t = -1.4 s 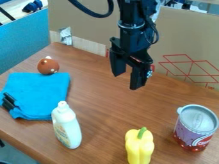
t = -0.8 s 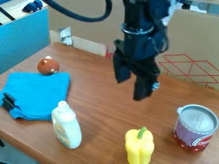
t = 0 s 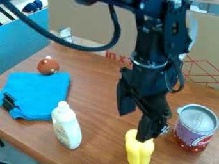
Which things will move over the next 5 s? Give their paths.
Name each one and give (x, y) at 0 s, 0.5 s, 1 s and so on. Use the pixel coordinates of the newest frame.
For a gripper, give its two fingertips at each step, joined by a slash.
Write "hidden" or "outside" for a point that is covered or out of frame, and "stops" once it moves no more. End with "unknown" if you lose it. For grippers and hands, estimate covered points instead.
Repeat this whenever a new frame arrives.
yellow bell pepper: (140, 147) (139, 146) (139, 146) (140, 144) (138, 132) (110, 88) (96, 83) (93, 90) (92, 93) (90, 96) (89, 98)
black robot gripper: (127, 113)/(145, 139) (131, 120)/(145, 141) (134, 128)/(145, 144) (137, 132)/(142, 138) (137, 120)/(141, 123) (108, 78)/(112, 80) (93, 72)/(97, 75) (90, 80)/(93, 82) (95, 73)/(103, 79) (101, 63)/(115, 72) (107, 53)/(127, 66)

